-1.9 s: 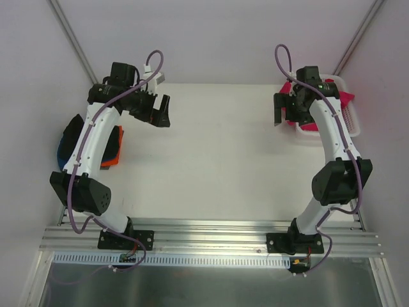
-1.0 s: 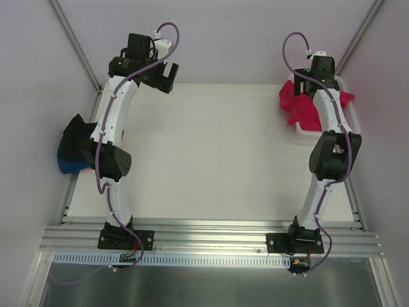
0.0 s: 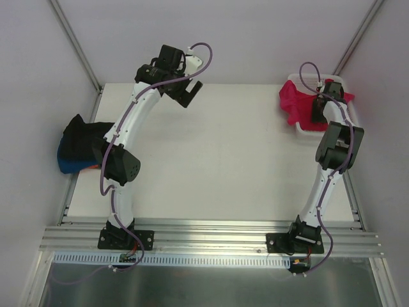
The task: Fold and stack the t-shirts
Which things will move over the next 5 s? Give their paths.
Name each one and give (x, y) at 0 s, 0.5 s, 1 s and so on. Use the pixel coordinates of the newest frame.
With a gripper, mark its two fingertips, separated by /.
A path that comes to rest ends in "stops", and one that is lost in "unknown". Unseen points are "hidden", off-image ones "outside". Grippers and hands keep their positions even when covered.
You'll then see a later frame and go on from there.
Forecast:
red t-shirt: (312, 107) (287, 97) (251, 96) (220, 113) (215, 127) (210, 139) stops
robot's left gripper: (170, 88)/(188, 102) (163, 79)/(183, 93) (150, 70)/(174, 77) (133, 70)/(157, 74) (139, 70)/(162, 75) (141, 68)/(165, 74) (144, 67)/(168, 73) (143, 66)/(167, 72) stops
robot's right gripper: (315, 122)/(321, 122) (306, 100)/(306, 100) (260, 52)/(260, 52) (243, 98)/(243, 98) (230, 108)/(230, 108) (222, 103)/(222, 103) (237, 110)/(248, 103) (233, 126)/(240, 118) (230, 160)/(234, 156) (228, 151)/(233, 147) (227, 140)/(232, 132)

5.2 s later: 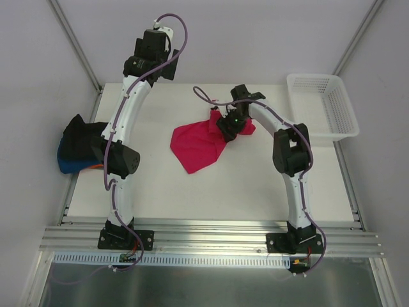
red t-shirt: (210, 137) (210, 136) (212, 135) (213, 138) (213, 138) (213, 138) (213, 136) (220, 122) (219, 119) (219, 145) (213, 143)
robot's left gripper: (142, 65)/(166, 71) (142, 65)/(166, 72) (142, 62)/(167, 69) (140, 60)/(164, 66) (138, 60)/(163, 65) (138, 59)/(163, 65) (138, 59)/(163, 65) (126, 55)/(151, 59) stops
robot's right gripper: (226, 142)/(232, 133) (231, 137)/(232, 137) (241, 107)/(241, 107) (236, 81)/(246, 70) (238, 154)/(242, 145) (238, 150)/(242, 140) (241, 137)/(241, 137) (242, 74)/(242, 74) (240, 65)/(240, 65) (246, 130)/(246, 130) (242, 120)/(242, 120)

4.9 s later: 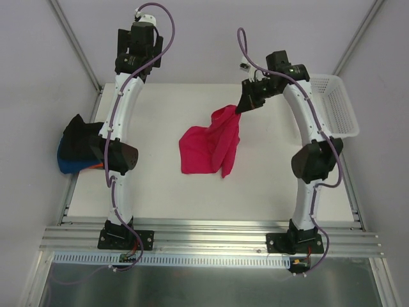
red t-shirt: (212, 143) (220, 145) stops
robot's left gripper: (123, 54)/(148, 58) (126, 56)/(150, 61) (131, 54)/(155, 60) stops
robot's right gripper: (237, 113)/(237, 113) (265, 134)/(265, 134) (277, 130)/(287, 128) (257, 165)/(260, 162) (250, 179)/(252, 173) (238, 174)/(241, 164) (236, 162)/(241, 153) (234, 150)/(239, 142) (236, 154)/(240, 147) (235, 166)/(238, 159) (233, 165)/(236, 158)

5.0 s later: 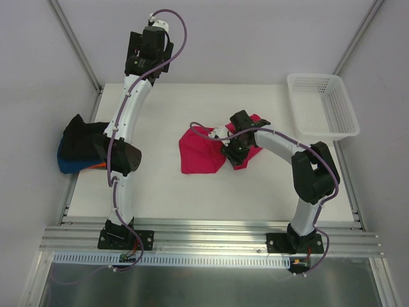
red t-shirt: (222, 144) (222, 144) (222, 144) (222, 144) (224, 144) (226, 140) (238, 126) (263, 98) (257, 105) (238, 92) (228, 98)
robot's left gripper: (133, 56)/(157, 62) (133, 56)/(157, 63) (133, 56)/(157, 63) (133, 56)/(157, 62) (133, 56)/(157, 62) (157, 87)/(177, 94) (170, 114)/(188, 118) (178, 117)/(194, 121) (176, 111)/(192, 116) (157, 98)/(177, 104) (146, 93)/(166, 97)
robot's right gripper: (233, 165)/(236, 158) (233, 167)/(236, 160) (236, 164)/(237, 163) (237, 153)/(237, 153) (243, 120)/(243, 120) (253, 97)/(253, 97) (271, 55)/(271, 55) (289, 4)/(289, 4) (263, 20)/(263, 20) outside (284, 30)/(284, 30)

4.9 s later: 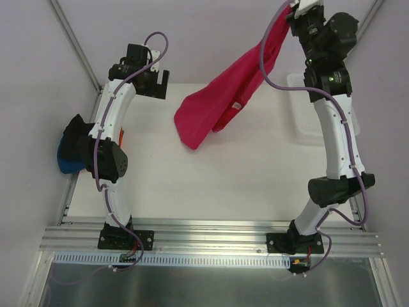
red t-shirt: (228, 91) (228, 123) (228, 129) (229, 128) (228, 128) (222, 131) (211, 135) (206, 136) stops
robot's left gripper: (144, 93)/(165, 97) (168, 128)/(183, 135) (165, 144)/(176, 155) (184, 143)/(191, 157) (185, 149)/(185, 150) (179, 114)/(180, 114) (160, 125)/(161, 125) (152, 103)/(170, 111) (190, 120)/(202, 129) (187, 121)/(196, 128) (190, 112)/(198, 118)
robot's right gripper: outside (268, 113)/(268, 113) (264, 91)/(264, 91) (264, 92)/(264, 92) (263, 92)/(263, 92) (264, 97)/(264, 97) (261, 91)/(261, 91) (259, 92)/(259, 92) (258, 94)/(258, 94) stops

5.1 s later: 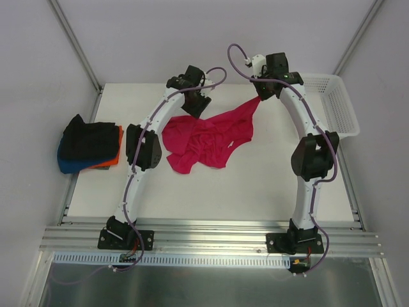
red t-shirt: (206, 136) (206, 136) (206, 136) (198, 135) (203, 134) (225, 133) (223, 133) (222, 133) (208, 132) stops
robot's left gripper: (190, 112)/(198, 118) (190, 122)/(196, 127) (181, 112)/(182, 112) (146, 116)/(147, 117) (146, 116)/(151, 118) (145, 105)/(162, 114) (167, 111)/(180, 118) (174, 116)/(175, 116) (134, 113)/(136, 114) (128, 119)/(144, 128) (155, 123)/(161, 130)
robot's right gripper: (260, 95)/(260, 95) (260, 95)/(260, 95) (260, 95)/(260, 95) (260, 95)/(260, 95) (276, 90)/(276, 90) (278, 91)/(278, 91) (270, 91)/(270, 91) (270, 91)/(270, 91) (273, 91)/(273, 91) (281, 91)/(281, 91) (279, 92)/(279, 92)

